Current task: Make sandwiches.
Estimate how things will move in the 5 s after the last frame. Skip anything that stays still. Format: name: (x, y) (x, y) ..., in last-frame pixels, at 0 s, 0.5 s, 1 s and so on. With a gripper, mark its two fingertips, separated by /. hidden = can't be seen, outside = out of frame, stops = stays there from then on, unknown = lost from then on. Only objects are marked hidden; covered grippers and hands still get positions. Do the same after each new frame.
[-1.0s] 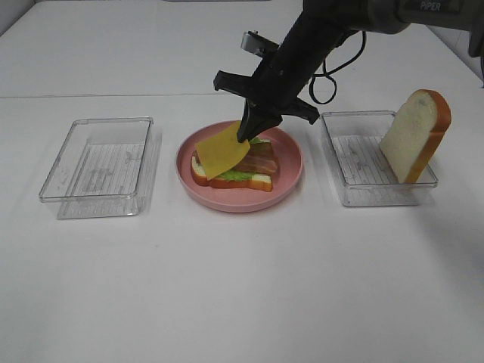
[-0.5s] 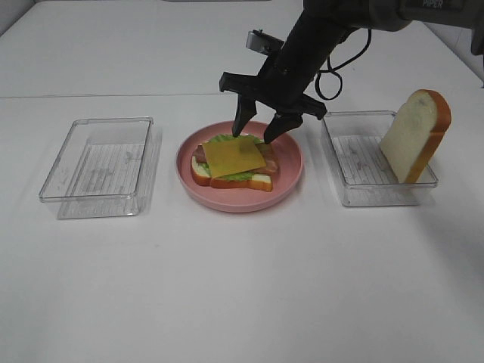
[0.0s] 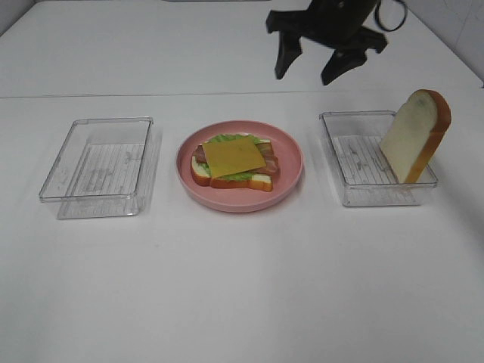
white bread slice: (415, 136) (415, 136) (415, 136) (415, 136) (414, 137) (386, 88) (295, 83) (226, 113) (223, 142) (229, 149) (231, 152)
black robot gripper: (278, 78)/(325, 84) (388, 41)/(439, 48) (417, 60)/(469, 67) (410, 100)/(455, 102) (420, 119)/(439, 111) (397, 67)/(418, 65) (311, 63)/(332, 67) (242, 95)/(262, 102) (236, 123)/(259, 134) (233, 125)/(271, 151) (296, 103)/(345, 110)

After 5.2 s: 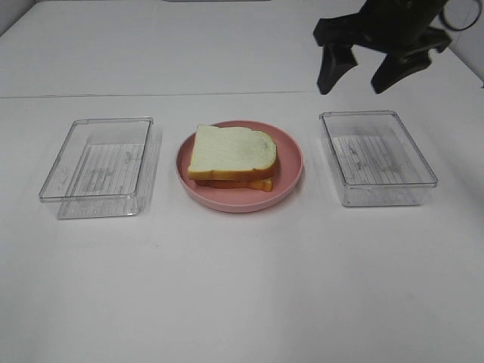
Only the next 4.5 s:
black robot gripper: (323, 94)/(377, 92) (429, 80)/(438, 77) outside outside outside outside outside outside outside outside

